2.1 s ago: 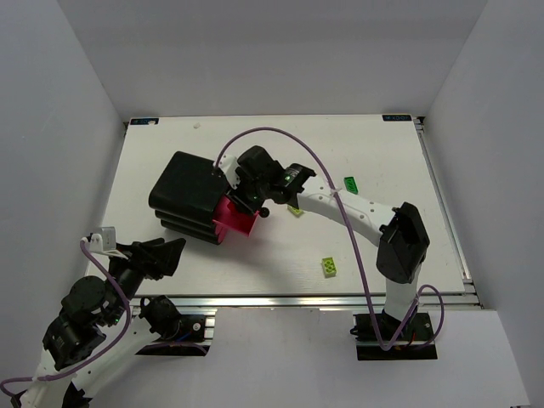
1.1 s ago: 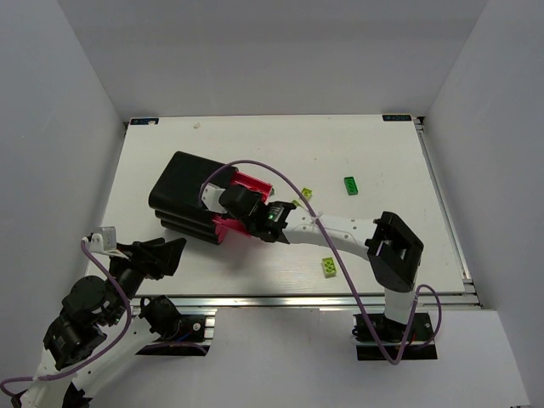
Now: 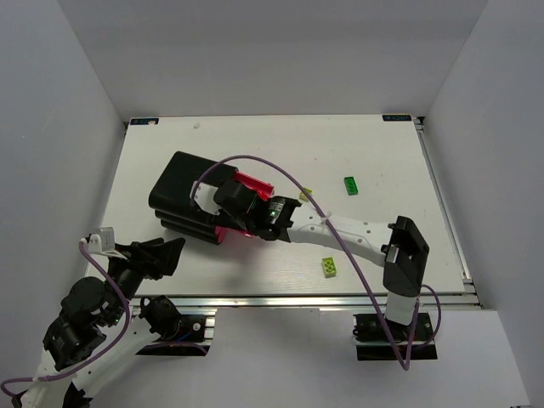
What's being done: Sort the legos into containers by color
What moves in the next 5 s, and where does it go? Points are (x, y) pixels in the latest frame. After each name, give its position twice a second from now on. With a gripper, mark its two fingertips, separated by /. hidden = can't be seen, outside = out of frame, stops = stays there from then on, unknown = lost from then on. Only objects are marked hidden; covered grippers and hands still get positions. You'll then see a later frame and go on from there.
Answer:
black drawer cabinet: (192, 196) (192, 196) (192, 196) (192, 196) (191, 196) (184, 194) (179, 193) stops
pink drawer with black knob: (241, 202) (241, 202) (241, 202) (241, 202) (240, 202) (232, 201) (222, 198) (208, 193) (194, 188) (189, 186) (189, 186)
pink drawer with black knob: (207, 201) hidden hidden hidden hidden hidden hidden hidden (194, 196) stops
robot's left gripper: (163, 237)/(183, 237) (236, 228)/(236, 228) (296, 220)/(300, 221) (297, 218)/(303, 220) (274, 212)/(287, 220) (259, 209)/(279, 219) (252, 202)/(273, 212) (237, 190)/(259, 200) (217, 189)/(239, 199) (210, 187)/(233, 196) (222, 181)/(241, 187)
robot's right gripper: (231, 213)/(237, 194) (287, 150)/(287, 150) (351, 162)/(351, 162) (359, 162)/(359, 162) (362, 165)/(362, 165) (362, 165)/(362, 165) (363, 165)/(363, 165) (364, 165)/(364, 165) (364, 165)/(364, 165) (364, 165)/(364, 165) (360, 171)/(360, 171)

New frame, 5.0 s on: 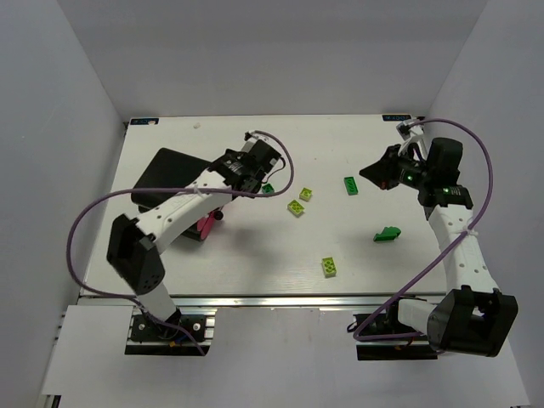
pink drawer with black knob: (194, 196) (194, 196) (194, 196) (194, 196) (194, 196) (194, 196) (194, 197) (199, 199) (215, 205) stops
robot's left gripper: (222, 181)/(241, 187) (230, 200)/(238, 203) (175, 208)/(201, 215) (171, 209)/(198, 213) (172, 210)/(200, 214) (173, 210)/(200, 214) (174, 210)/(201, 214) (174, 210)/(202, 214) (178, 210)/(206, 214) (225, 206)/(239, 209) (262, 184)/(289, 183)
robot's right gripper: (360, 171)/(360, 171) (317, 210)/(322, 193) (239, 215)/(245, 203) (215, 218)/(225, 212) (212, 212)/(220, 204) (214, 212)/(222, 205) (211, 208)/(217, 204) (220, 210)/(223, 207) (232, 216)/(239, 211) (259, 212)/(262, 209) (325, 177)/(345, 171)

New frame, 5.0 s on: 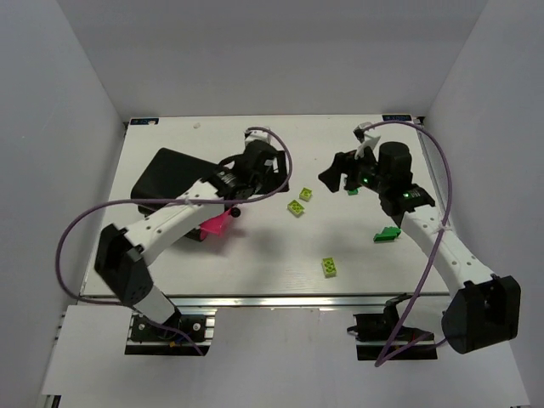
robot's left gripper: (259, 183)/(285, 182) (268, 192)/(290, 187) (263, 195)/(283, 190) (255, 193)/(272, 188) (263, 191)/(272, 188) (261, 167)/(271, 167) (228, 183)/(238, 185) (216, 186)/(233, 190) (244, 185)/(244, 185) (228, 197)/(251, 213) (223, 206)/(246, 222)
robot's right gripper: (320, 175)/(339, 169) (345, 178)/(362, 173) (351, 181)/(366, 177) (355, 181)/(369, 178) (358, 182)/(370, 179) (361, 184)/(363, 184) (359, 187)/(360, 187) (356, 189)/(362, 187) (353, 184)/(365, 180) (343, 175)/(363, 169) (341, 186)/(356, 181)

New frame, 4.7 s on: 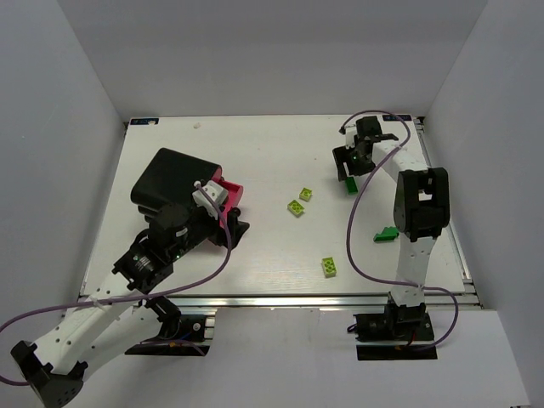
long dark green lego: (350, 185) (345, 188) (340, 190) hidden hidden hidden hidden hidden hidden hidden hidden
robot's left gripper: (226, 208)/(248, 223) (221, 204)/(244, 220) (217, 203)/(241, 218) (183, 199)/(212, 210) (145, 203)/(175, 204) (141, 204)/(171, 202) (141, 204)/(171, 202) (206, 200)/(206, 200) (255, 221)/(268, 240) stops
robot's right gripper: (340, 180)/(358, 175) (343, 188)/(356, 184) (334, 192)/(341, 189) (256, 212)/(257, 203) (229, 217)/(225, 207) (220, 212)/(214, 201) (220, 208)/(215, 196) (302, 162)/(315, 147) (363, 228)/(377, 209) (375, 247)/(372, 229) (377, 242)/(373, 224)

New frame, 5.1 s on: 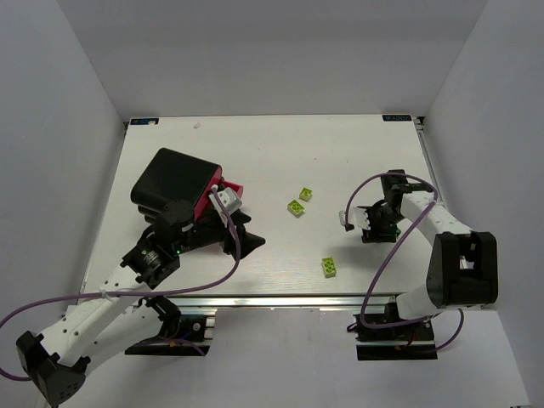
long dark green lego: hidden hidden hidden hidden (310, 183) (308, 180) (322, 151) (316, 148) (309, 153) (305, 156) (303, 158)
short dark green lego: (393, 232) hidden hidden hidden (314, 193) (311, 192) (321, 164) (312, 160) (305, 164) (302, 167) (300, 169)
robot's left gripper: (252, 220)/(265, 240) (252, 220)/(265, 241) (255, 221)/(268, 240) (277, 214)/(285, 228) (286, 197)/(288, 216) (286, 191)/(285, 213) (265, 181)/(273, 200) (268, 169)/(287, 181) (285, 172)/(306, 187) (291, 172)/(315, 185) (284, 164)/(308, 174)
robot's right gripper: (377, 242)/(373, 224) (379, 242)/(377, 233) (365, 213)/(365, 210) (322, 181)/(322, 179) (304, 183)/(302, 178) (301, 178)/(299, 174) (326, 110)/(329, 109) (315, 138)/(318, 140) (307, 143)/(309, 146) (305, 146)/(306, 148) (303, 150)/(305, 152)

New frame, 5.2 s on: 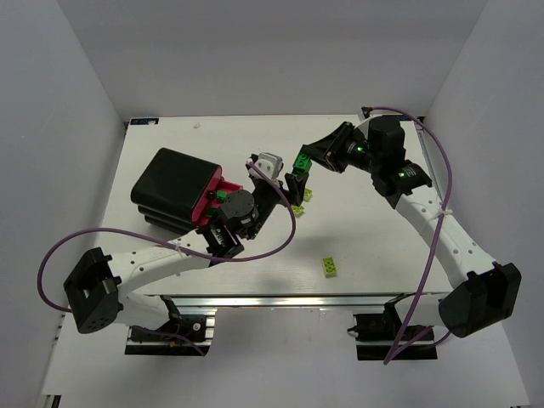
long dark green lego: (303, 158) (302, 158) (302, 157) (307, 152) (314, 146) (325, 145) (331, 159) (334, 166) (328, 172) (296, 187) (248, 199)
short dark green lego: (300, 169) (300, 169) (299, 168) (296, 173) (292, 178) (265, 183) hidden hidden hidden (218, 224) (218, 224)
robot's left gripper: (284, 164)/(307, 173) (289, 164)/(309, 171) (295, 166)/(306, 170) (297, 166)/(308, 170) (294, 178)/(304, 183) (258, 184)/(269, 187) (224, 209)/(236, 211) (212, 208)/(223, 210) (205, 206)/(227, 210) (203, 189)/(209, 190) (169, 205)/(186, 204)
robot's right gripper: (303, 149)/(305, 152) (302, 149)/(304, 151) (302, 148)/(304, 151) (305, 147)/(306, 150) (312, 138)/(312, 141) (330, 135)/(331, 136) (334, 152)/(336, 153) (336, 159)/(338, 160) (334, 162)/(336, 163) (290, 181)/(292, 181) (237, 198)/(238, 197)

